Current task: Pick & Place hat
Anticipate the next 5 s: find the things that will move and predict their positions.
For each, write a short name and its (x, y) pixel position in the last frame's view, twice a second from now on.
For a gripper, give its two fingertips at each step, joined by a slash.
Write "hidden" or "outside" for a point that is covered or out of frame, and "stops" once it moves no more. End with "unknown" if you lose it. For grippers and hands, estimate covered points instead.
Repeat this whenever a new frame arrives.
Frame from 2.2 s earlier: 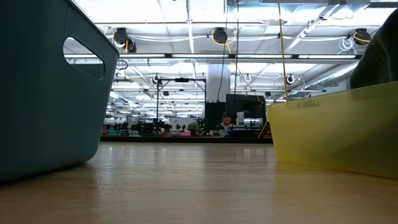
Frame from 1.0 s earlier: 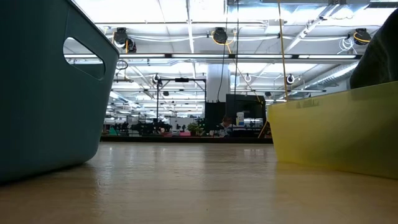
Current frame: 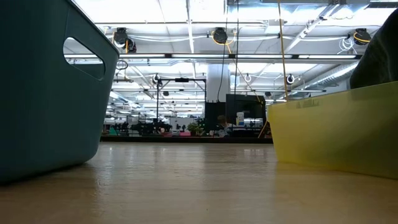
dark grey hat: hidden hidden (368, 1) (366, 17) (365, 32) (367, 58) (373, 90) hidden hidden hidden hidden
grey fabric garment: (379, 84) (379, 84) (379, 84) (379, 84) (379, 84) (382, 86) (387, 89) (389, 93) (389, 96) (372, 85) (372, 84)
right gripper: outside outside outside outside outside outside (382, 93)/(389, 92) (379, 96)/(392, 93) (373, 98)/(396, 92) (340, 77)/(389, 66) (331, 54)/(382, 40)

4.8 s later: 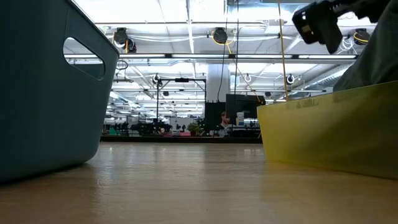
left gripper: outside outside outside outside outside (114, 1)/(95, 0) (99, 9)/(75, 0) (88, 9)/(63, 0) (95, 52)/(76, 39) stops
right gripper: (331, 54)/(382, 40) outside outside outside outside (310, 3)/(344, 0) (321, 0)/(353, 0) (323, 1)/(353, 0) (310, 41)/(327, 14) (309, 61)/(322, 35) (309, 58)/(318, 32)

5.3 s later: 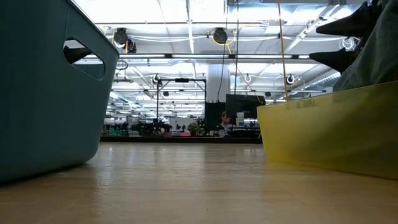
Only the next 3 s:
right gripper: (308, 56)/(315, 30) (308, 56)/(315, 30) (308, 55)/(315, 30) (308, 62)/(315, 39) (308, 65)/(314, 43) stops

